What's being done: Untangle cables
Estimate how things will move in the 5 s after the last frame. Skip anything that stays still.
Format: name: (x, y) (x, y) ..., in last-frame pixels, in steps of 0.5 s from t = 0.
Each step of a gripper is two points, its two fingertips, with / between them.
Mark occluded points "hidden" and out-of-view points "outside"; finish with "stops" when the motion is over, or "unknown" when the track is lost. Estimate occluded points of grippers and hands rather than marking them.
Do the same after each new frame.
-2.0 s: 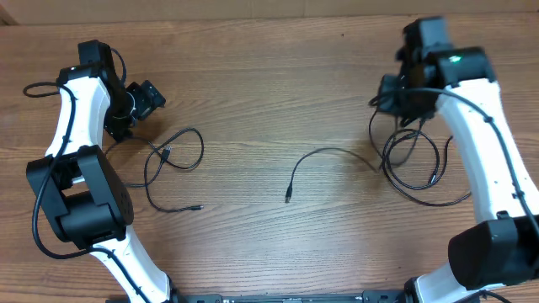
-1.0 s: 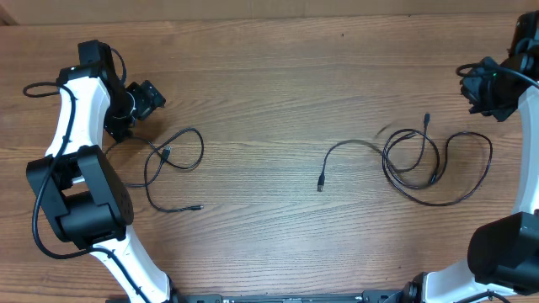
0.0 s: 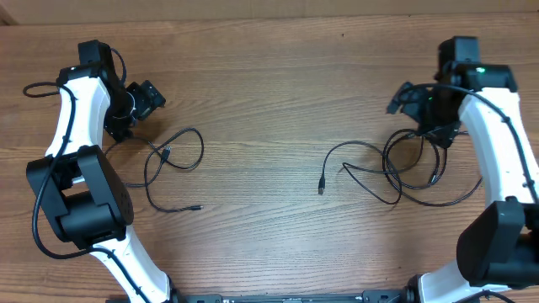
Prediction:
short black cable: (158, 167) (158, 167) (158, 167) (161, 166) (165, 164) (204, 171) (217, 177) stops
robot's left gripper: (136, 133)/(163, 107) (137, 126)/(163, 99) (115, 136)/(121, 130) (99, 149)/(99, 148) (131, 161)/(131, 161) (200, 151)/(200, 151) (236, 147)/(236, 147) (191, 102)/(194, 98) (145, 130)/(162, 109) (136, 138)/(162, 109) (136, 138)/(162, 109)
robot's right gripper: (386, 113)/(422, 136) (345, 119)/(383, 134) (314, 118)/(352, 128) (300, 123)/(339, 130) (300, 124)/(339, 131) (301, 129)/(340, 136) (298, 147)/(335, 154) (275, 135)/(300, 136) (226, 160)/(246, 153) (218, 176)/(236, 166) (206, 197)/(237, 179)

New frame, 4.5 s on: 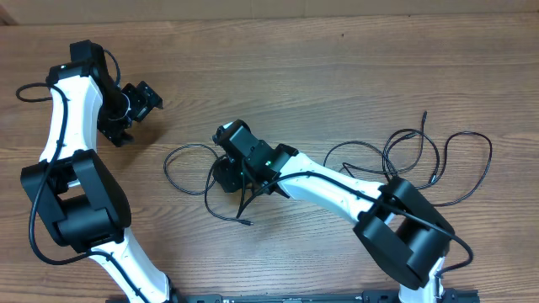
short black cable: (218, 178) (218, 178) (218, 177) (218, 177) (218, 176) (218, 175) (219, 174) (220, 172) (216, 174) (210, 143) (249, 98)
robot's right gripper: (218, 176)/(236, 166) (206, 197)/(237, 179) (201, 207)/(232, 185) (208, 206)/(237, 182) (199, 202)/(228, 176) (206, 204)/(232, 176) (210, 198)/(236, 169) (216, 193)/(242, 167) (223, 189)/(227, 185) (221, 178)/(221, 178) (261, 88)/(261, 88)

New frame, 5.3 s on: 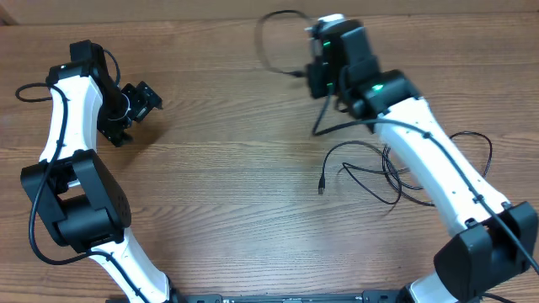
short black cable: (313, 59) (366, 87) (362, 109) stops
robot's left gripper: (136, 138)/(162, 109) (136, 138)/(162, 109) (136, 138)/(162, 109) (136, 138)/(162, 109) (136, 138)/(162, 109) (136, 138)/(162, 109) (136, 138)/(162, 109) (136, 138)/(162, 109) (133, 135)/(159, 105) (105, 108)/(135, 74) (123, 123)/(160, 95)
robot's right gripper: (322, 68)/(322, 68) (372, 85)/(374, 85) (362, 91)/(386, 90) (352, 104)/(394, 102) stops

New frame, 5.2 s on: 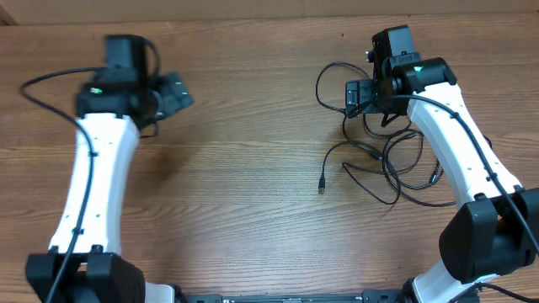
robot's left gripper: (148, 117)/(186, 96) (172, 143)/(208, 127) (170, 178)/(205, 163) (166, 200)/(198, 182) (157, 218)/(190, 199) (151, 196)/(190, 185) (150, 180)/(193, 178) stops
robot's right gripper: (352, 104)/(394, 102) (352, 104)/(394, 102) (352, 104)/(394, 102) (352, 104)/(394, 102) (352, 104)/(394, 102) (352, 104)/(394, 102) (352, 104)/(394, 102) (352, 104)/(394, 102) (352, 104)/(394, 102) (348, 106)/(390, 103) (407, 108)/(468, 103)

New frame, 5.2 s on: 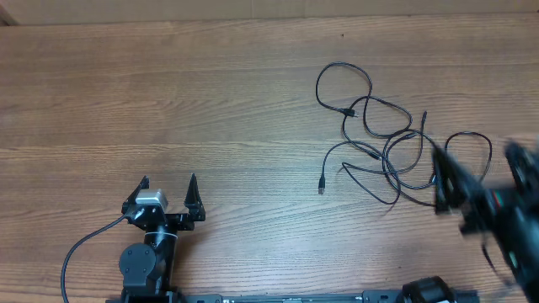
robot's right gripper: (441, 157)/(507, 150) (450, 220)/(513, 211) (427, 189)/(484, 181) (412, 166)/(465, 156) (390, 166)/(436, 158) (377, 174)/(420, 167) (381, 172)/(425, 167) stops

